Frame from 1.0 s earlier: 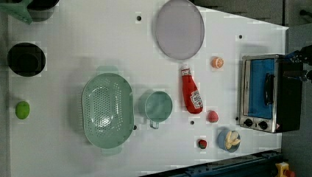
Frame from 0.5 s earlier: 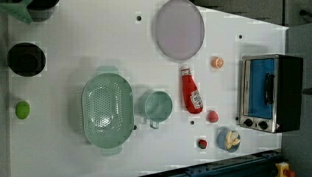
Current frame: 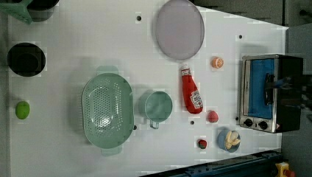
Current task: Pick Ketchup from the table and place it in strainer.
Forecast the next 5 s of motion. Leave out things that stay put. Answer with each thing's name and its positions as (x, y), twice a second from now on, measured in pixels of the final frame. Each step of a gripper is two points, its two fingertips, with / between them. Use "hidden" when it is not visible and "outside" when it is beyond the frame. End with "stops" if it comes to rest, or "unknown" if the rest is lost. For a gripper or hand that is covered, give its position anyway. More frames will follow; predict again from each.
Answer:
red ketchup bottle: (192, 91) (192, 91) (192, 91) (192, 91) (192, 92) (196, 91) (213, 90) (218, 90) (177, 103) (128, 122) (113, 118)
black two-finger gripper: (266, 86)/(281, 103) (228, 96)/(244, 98) (213, 96)/(228, 97) (198, 97)/(211, 97) (184, 101)/(196, 101) (188, 100)/(198, 101) (205, 101)/(215, 103) (208, 104)/(220, 105) (165, 118)/(179, 121) (116, 137)/(129, 141) (106, 128)/(119, 130)

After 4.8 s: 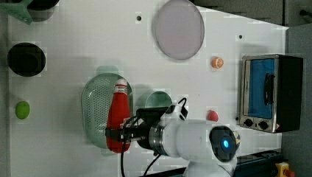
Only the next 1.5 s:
red ketchup bottle: (118, 119) (106, 116) stops
black two-finger gripper: (106, 132)/(118, 135) (107, 122)/(121, 123) (134, 103)/(152, 109) (202, 75)/(222, 89)

